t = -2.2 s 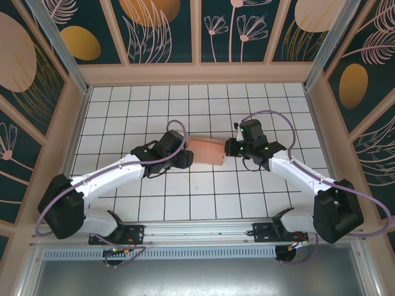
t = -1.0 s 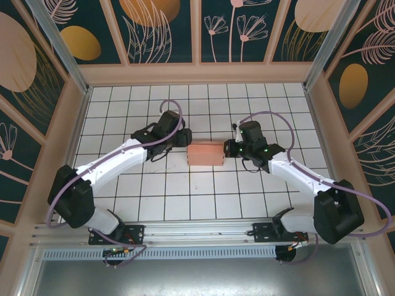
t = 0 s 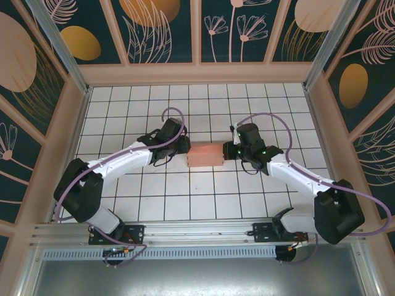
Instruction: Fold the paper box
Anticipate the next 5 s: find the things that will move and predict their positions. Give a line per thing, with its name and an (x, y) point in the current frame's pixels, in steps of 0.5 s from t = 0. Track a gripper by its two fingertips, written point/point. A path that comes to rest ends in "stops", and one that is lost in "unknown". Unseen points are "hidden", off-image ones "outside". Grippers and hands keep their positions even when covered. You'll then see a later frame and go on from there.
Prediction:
pink paper box: (206, 154) (206, 154) (206, 154) (206, 157) (206, 160) (206, 161) (208, 161) (210, 160) (212, 160) (214, 161) (217, 162)
robot's left gripper: (181, 145)/(187, 144) (182, 145)/(188, 144) (182, 145)/(188, 144) (176, 159)/(183, 158) (174, 157)/(188, 155) (192, 156)/(204, 154) (198, 157)/(205, 155) (199, 156)/(205, 154) (195, 149)/(208, 146) (191, 153)/(207, 148) (195, 159)/(210, 154)
robot's right gripper: (225, 148)/(225, 148) (220, 148)/(229, 147) (216, 143)/(228, 145) (224, 154)/(229, 155) (221, 151)/(232, 154) (218, 156)/(227, 160) (216, 156)/(222, 159) (218, 153)/(223, 157) (221, 157)/(225, 160) (228, 159)/(229, 160) (231, 160)/(231, 160)

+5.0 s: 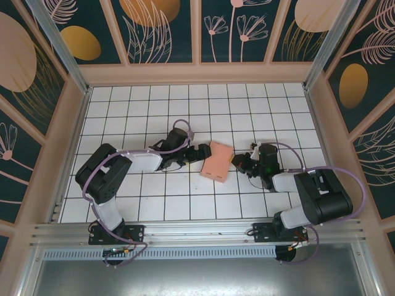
pink paper box: (217, 162) (217, 162) (218, 161) (212, 159) (204, 157) (198, 157) stops
robot's left gripper: (195, 159)/(210, 154) (200, 158)/(214, 154) (209, 161)/(220, 158) (214, 161)/(221, 160) (203, 153)/(210, 157) (196, 153)/(202, 160) (192, 157)/(198, 164) (192, 159)/(198, 166) (187, 147)/(203, 161) (171, 160)/(185, 163) (180, 160)/(187, 161)
robot's right gripper: (231, 160)/(231, 160) (231, 160)/(231, 160) (232, 160)/(232, 160) (233, 161)/(235, 164) (236, 145)/(243, 149) (219, 139)/(228, 143) (213, 144)/(222, 148) (210, 145)/(217, 150) (210, 148)/(216, 151) (210, 148)/(216, 151) (206, 148)/(216, 152)

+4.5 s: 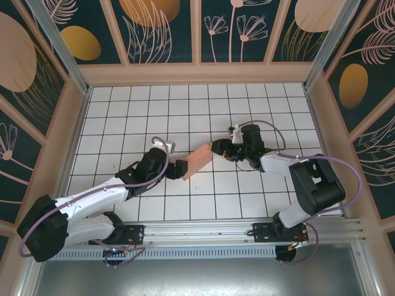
pink paper box: (195, 161) (196, 159) (196, 156) (197, 156) (197, 155) (195, 154) (191, 151) (180, 147) stops
robot's left gripper: (171, 160)/(185, 163) (180, 160)/(187, 161) (182, 159)/(190, 161) (179, 157)/(193, 161) (185, 140)/(205, 146) (194, 152)/(204, 158) (184, 143)/(192, 148) (169, 143)/(183, 153) (161, 131)/(183, 137) (112, 143)/(136, 141) (104, 141)/(127, 137)
robot's right gripper: (210, 148)/(216, 151) (207, 148)/(216, 152) (202, 147)/(212, 147) (205, 145)/(213, 147) (220, 140)/(230, 145) (224, 143)/(234, 148) (224, 143)/(234, 148) (225, 145)/(235, 149) (226, 144)/(238, 149) (261, 135)/(281, 139) (268, 138)/(289, 143)

